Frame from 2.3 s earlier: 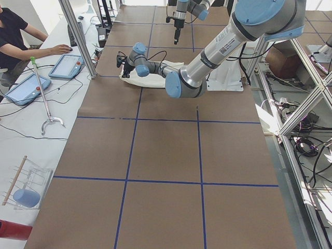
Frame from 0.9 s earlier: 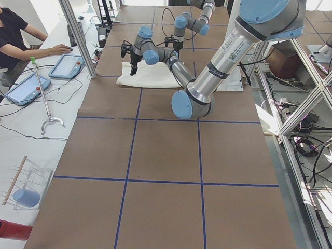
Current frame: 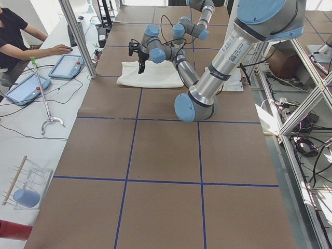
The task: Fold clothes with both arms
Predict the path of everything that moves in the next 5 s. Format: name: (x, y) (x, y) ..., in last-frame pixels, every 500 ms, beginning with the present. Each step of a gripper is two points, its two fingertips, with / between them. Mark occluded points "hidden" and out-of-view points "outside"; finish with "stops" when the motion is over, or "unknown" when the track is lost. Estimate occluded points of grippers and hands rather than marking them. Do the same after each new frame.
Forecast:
robot's left gripper: (139, 73)/(140, 63) (140, 73)/(141, 63) (141, 73)/(141, 63) (142, 72)/(142, 62) (143, 72)/(143, 61) (148, 74)/(148, 63) (171, 82)/(168, 71) (182, 86)/(177, 77) (184, 87)/(179, 80) (184, 87)/(181, 83) (183, 83)/(183, 83)
robot's right gripper: (179, 67)/(178, 59) (179, 66)/(178, 58) (178, 65)/(177, 57) (176, 62)/(175, 54) (173, 57)/(173, 49) (168, 53)/(167, 45) stops

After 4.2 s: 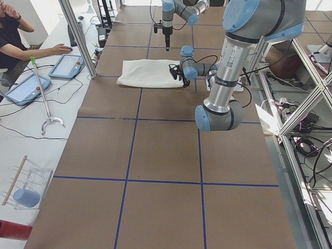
cream folded garment: (151, 74) (151, 73) (152, 73) (152, 73) (152, 73) (152, 73) (152, 73) (152, 73) (154, 73) (159, 73) (165, 74)
robot's left gripper: (184, 88)/(180, 80) (183, 86)/(181, 84) (183, 81)/(183, 81) (184, 79)/(184, 79) (184, 79)/(184, 78) (184, 78)/(184, 78) (184, 78)/(184, 78) (184, 78)/(184, 77) (185, 77)/(185, 77) (195, 76)/(195, 75) (197, 69)/(197, 68)
robot's right gripper: (168, 51)/(167, 45) (167, 51)/(167, 45) (169, 53)/(170, 47) (176, 60)/(180, 55) (180, 65)/(185, 60) (180, 66)/(186, 61) (180, 66)/(184, 62) (180, 65)/(180, 64) (180, 64)/(180, 64) (188, 61)/(189, 61) (187, 60)/(187, 59)

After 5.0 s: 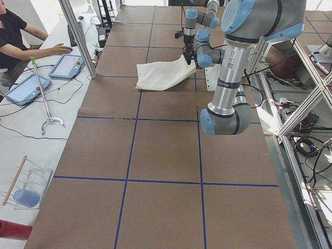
cream folded garment: (165, 74) (160, 75) (154, 76) (149, 77) (149, 77) (148, 77) (148, 77) (148, 77) (148, 77) (148, 76) (151, 75)
robot's left gripper: (197, 68)/(196, 68) (177, 64)/(177, 64) (156, 71)/(156, 70) (144, 74)/(144, 74) (142, 77)/(141, 75) (141, 81)/(137, 71) (147, 83)/(144, 71) (150, 82)/(148, 70) (155, 82)/(153, 70) (164, 82)/(163, 71) (172, 81)/(171, 69)
robot's right gripper: (186, 59)/(187, 59) (166, 55)/(167, 55) (150, 59)/(150, 58) (142, 62)/(143, 62) (140, 63)/(141, 63) (132, 56)/(139, 53) (131, 49)/(138, 45) (131, 47)/(138, 44) stops

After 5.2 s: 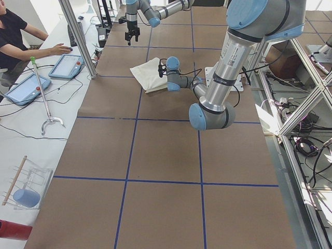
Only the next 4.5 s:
robot's left gripper: (174, 81)/(173, 69) (176, 83)/(175, 71) (164, 83)/(165, 71) (133, 104)/(140, 94) (119, 154)/(132, 141) (129, 184)/(140, 168) (135, 183)/(143, 165) (138, 183)/(145, 165) stops
robot's right gripper: (130, 46)/(137, 42) (129, 42)/(136, 38) (135, 27)/(138, 22) (148, 12)/(149, 7) (160, 6)/(160, 1) (164, 7)/(164, 3) (166, 5)/(167, 1) stops

